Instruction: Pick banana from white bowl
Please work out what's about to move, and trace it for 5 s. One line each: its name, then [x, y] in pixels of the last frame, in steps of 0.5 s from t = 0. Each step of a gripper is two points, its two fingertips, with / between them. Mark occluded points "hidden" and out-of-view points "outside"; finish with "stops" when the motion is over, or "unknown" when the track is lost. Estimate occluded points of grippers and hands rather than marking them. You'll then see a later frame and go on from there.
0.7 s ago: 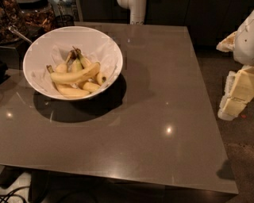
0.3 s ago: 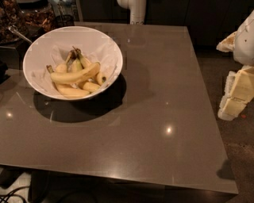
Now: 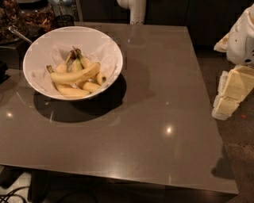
robot gripper: [219, 117]/[215, 48] [180, 110]/[181, 45] [154, 103]/[157, 42] [135, 96]/[139, 38] [114, 90]/[117, 35] [95, 85]/[96, 34] [83, 81]/[83, 34] [79, 82]/[78, 39] [75, 83]/[74, 45] [72, 84]/[71, 49] [71, 84]/[70, 52]

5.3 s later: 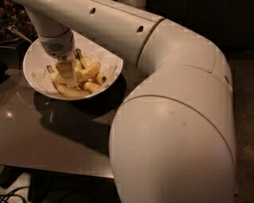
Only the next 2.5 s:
yellow banana: [75, 76] [75, 76] [75, 73] [76, 72] [79, 76] [80, 81]
robot gripper: [72, 86]/[71, 55] [74, 86]/[73, 58] [75, 82]/[73, 66] [75, 83]/[74, 67] [79, 89]/[77, 71] [79, 97]/[77, 77]

